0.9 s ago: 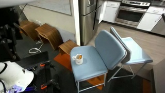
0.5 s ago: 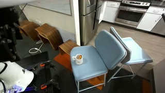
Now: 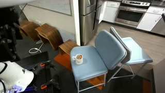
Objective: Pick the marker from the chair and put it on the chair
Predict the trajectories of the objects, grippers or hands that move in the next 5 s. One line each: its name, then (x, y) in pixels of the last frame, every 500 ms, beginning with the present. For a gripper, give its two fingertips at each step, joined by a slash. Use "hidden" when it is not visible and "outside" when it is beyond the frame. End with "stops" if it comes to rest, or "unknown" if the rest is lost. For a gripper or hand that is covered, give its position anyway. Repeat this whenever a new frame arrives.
gripper: (19, 59)/(21, 40) (28, 54)/(28, 38) (58, 45)/(53, 34) (70, 43)/(65, 36) (77, 49)/(72, 43) (79, 51)/(74, 46) (80, 52)/(75, 47) (81, 54)/(76, 49) (80, 56)/(77, 53) (81, 57)/(78, 54) (81, 58)/(79, 56)

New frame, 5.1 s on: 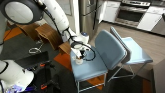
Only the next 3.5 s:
orange marker: (79, 58) (79, 58) (79, 58) (79, 57) (80, 51) (83, 47) (85, 52) (87, 54)
gripper: (81, 58)/(79, 56) (81, 58)/(80, 57) (81, 58)/(80, 57) (82, 55)/(81, 54) (82, 49)/(81, 49) (85, 45)/(84, 44) (87, 50)/(85, 49) (89, 49)/(86, 47)

